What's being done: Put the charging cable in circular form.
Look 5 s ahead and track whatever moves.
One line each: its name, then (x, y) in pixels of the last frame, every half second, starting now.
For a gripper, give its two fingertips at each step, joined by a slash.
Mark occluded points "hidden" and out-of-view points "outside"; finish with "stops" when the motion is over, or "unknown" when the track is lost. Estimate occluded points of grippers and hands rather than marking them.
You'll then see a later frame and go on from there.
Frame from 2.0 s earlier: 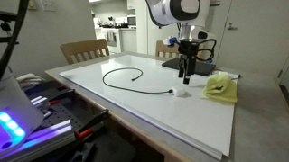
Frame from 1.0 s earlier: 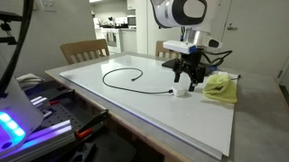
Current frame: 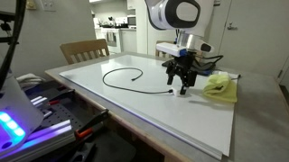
black charging cable with white adapter: (143, 83) (143, 83) (143, 83) (142, 83) (141, 81) (137, 79) (135, 78) (133, 78) (131, 77) stops
gripper: (182, 94)/(170, 85) (178, 94)/(168, 85) (179, 94)/(169, 84) (177, 94)/(172, 88) (177, 91)/(172, 86) (173, 85)/(167, 81) (168, 82)/(162, 79) (167, 82)/(161, 78) (162, 78)/(154, 75) (159, 74)/(151, 73) (159, 74)/(151, 72)

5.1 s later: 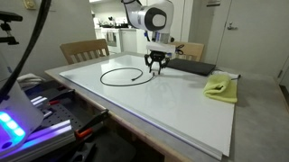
black charging cable with white adapter: (130, 76) (129, 75) (128, 74) (127, 73) (127, 73) (130, 72) stops
gripper: (159, 74)/(151, 72) (155, 71)/(147, 70) (150, 67)/(144, 68) (146, 66)/(141, 67) (144, 66)/(141, 68) (142, 63)/(140, 66) (139, 63)/(138, 66) (135, 63)/(135, 66) (130, 63)/(133, 66) (128, 63)/(131, 65) (123, 62)/(128, 63)

